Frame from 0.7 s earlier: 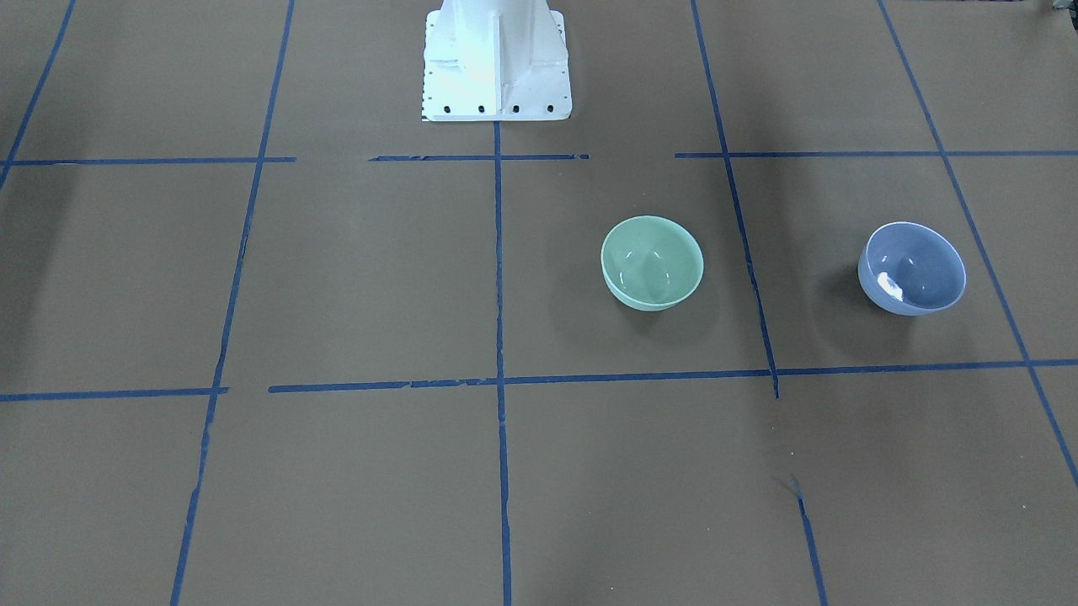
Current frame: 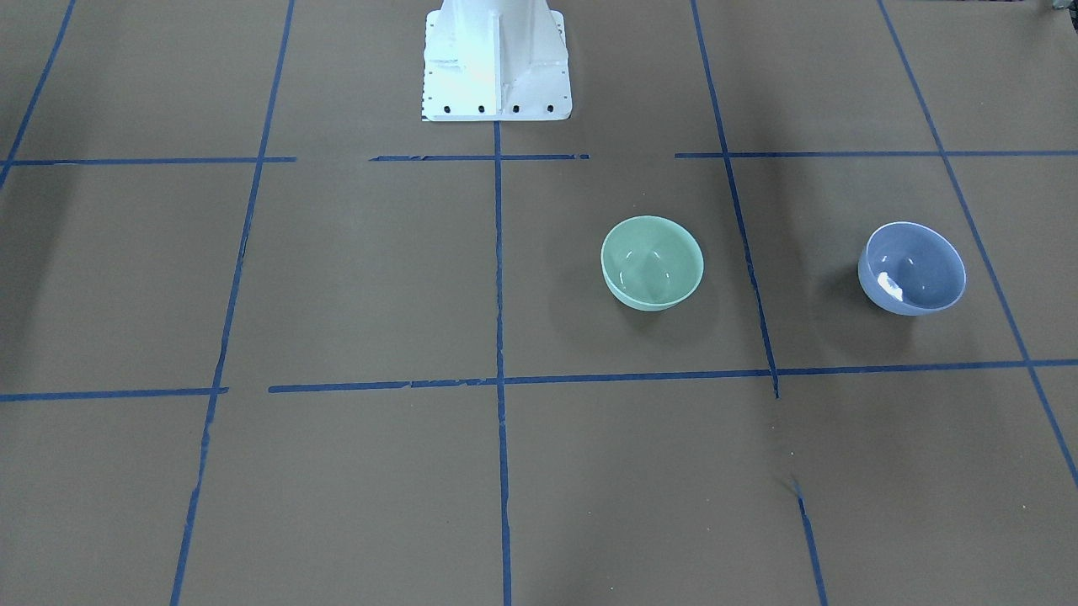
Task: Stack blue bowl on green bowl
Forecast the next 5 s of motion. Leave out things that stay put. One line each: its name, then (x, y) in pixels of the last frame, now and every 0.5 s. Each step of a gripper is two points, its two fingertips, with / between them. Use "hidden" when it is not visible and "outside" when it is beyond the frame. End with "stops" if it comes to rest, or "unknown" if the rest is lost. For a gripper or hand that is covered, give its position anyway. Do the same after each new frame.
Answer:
blue bowl: (911, 269) (911, 269) (911, 269) (911, 269) (902, 258) (893, 248) (856, 238) (799, 234) (731, 244) (663, 254) (653, 258)
robot's left gripper: outside outside (1030, 237)/(975, 233) (995, 252)/(946, 254) (966, 259)/(951, 260) (939, 247)/(937, 247) (921, 222)/(918, 222) (831, 216)/(830, 217) (718, 217)/(717, 218) (694, 237)/(692, 238) (694, 240)/(693, 241)

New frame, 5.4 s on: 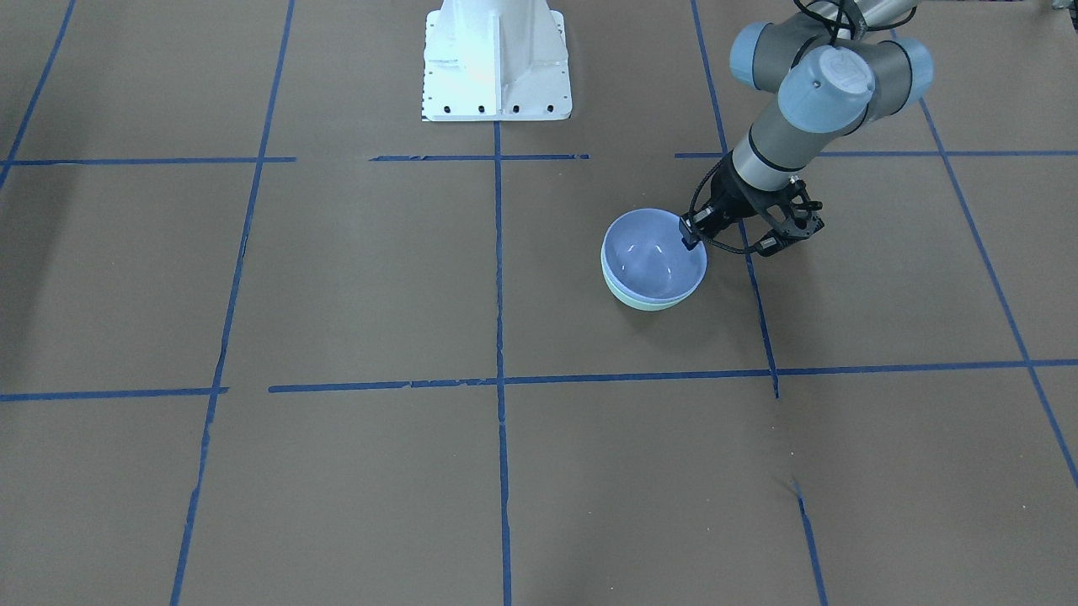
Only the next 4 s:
robot's left gripper: (702, 238)/(687, 245) (732, 226)/(687, 244) (900, 230)/(844, 234) outside/(1025, 202) outside stops

